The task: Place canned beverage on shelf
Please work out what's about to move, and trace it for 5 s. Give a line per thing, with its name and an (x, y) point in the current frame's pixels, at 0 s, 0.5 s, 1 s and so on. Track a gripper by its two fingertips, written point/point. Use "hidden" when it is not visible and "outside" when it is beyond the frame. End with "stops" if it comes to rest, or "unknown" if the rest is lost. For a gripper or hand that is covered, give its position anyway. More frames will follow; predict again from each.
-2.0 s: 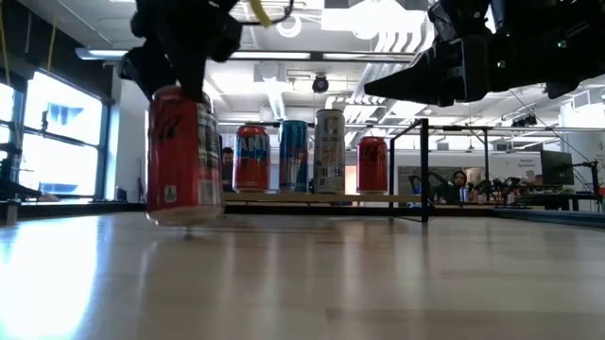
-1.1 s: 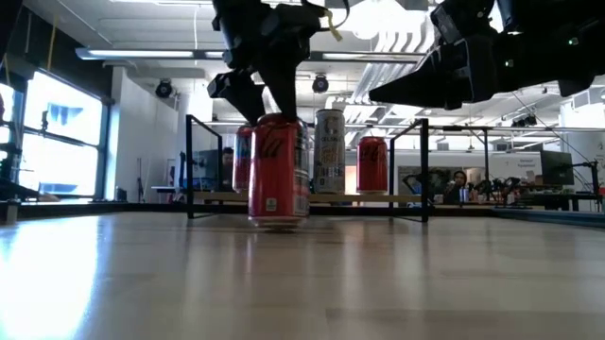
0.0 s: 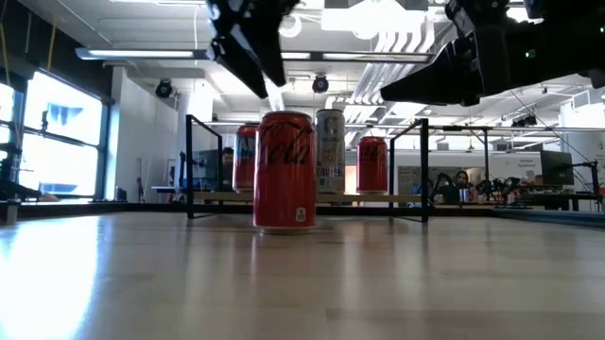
red Coca-Cola can: (285, 173) (285, 173) (285, 173) (285, 173) (284, 173) (283, 173) (298, 155) (347, 110) (379, 103) (375, 141) (373, 156)
robot's left gripper: (268, 99)/(284, 89) (228, 91)/(229, 83) (213, 86)/(213, 86) stops
robot's right gripper: (383, 91)/(382, 93) (381, 93)/(379, 97) (324, 75)/(327, 89) (277, 88)/(295, 103) (277, 104)/(296, 118) (273, 116)/(290, 132) (277, 110)/(286, 121) (366, 21)/(358, 30) (376, 73)/(369, 78) (369, 112)/(364, 116) (368, 124)/(364, 127)

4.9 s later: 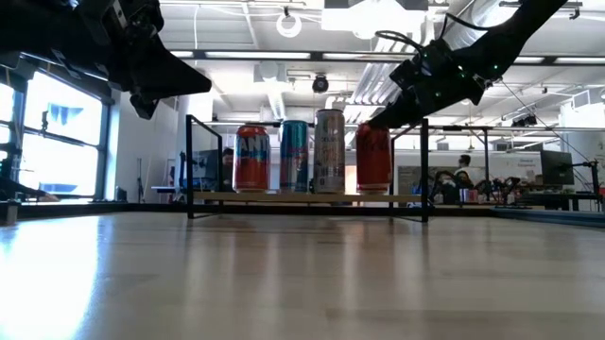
robot's right gripper: (368, 123)/(364, 126) (368, 125)/(365, 129) (368, 128)/(367, 133) (356, 111)/(358, 114) (362, 119)/(362, 119) (361, 133)/(361, 133) (368, 134)/(368, 134) (375, 132)/(375, 132) (374, 132)/(374, 132) (372, 130)/(372, 130) (379, 113)/(379, 113)

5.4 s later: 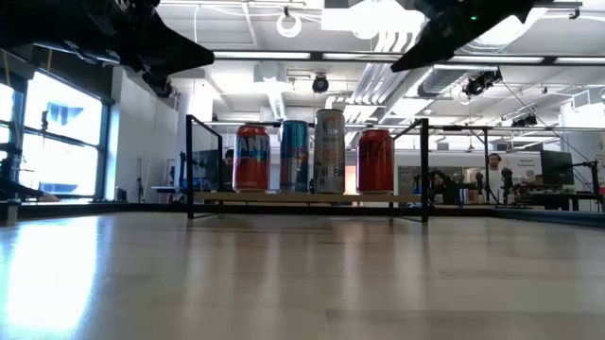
robot's left gripper: (214, 59)/(214, 59) (219, 60)/(219, 60) (210, 56)/(210, 56) (175, 63)/(175, 63) (157, 61)/(156, 61) (156, 72)/(155, 72) stops
robot's right gripper: (390, 70)/(390, 70) (424, 79)/(424, 79) (458, 87)/(458, 87) (477, 89)/(477, 89) (470, 84)/(470, 84) (463, 81)/(463, 81) (458, 101)/(458, 101) stops

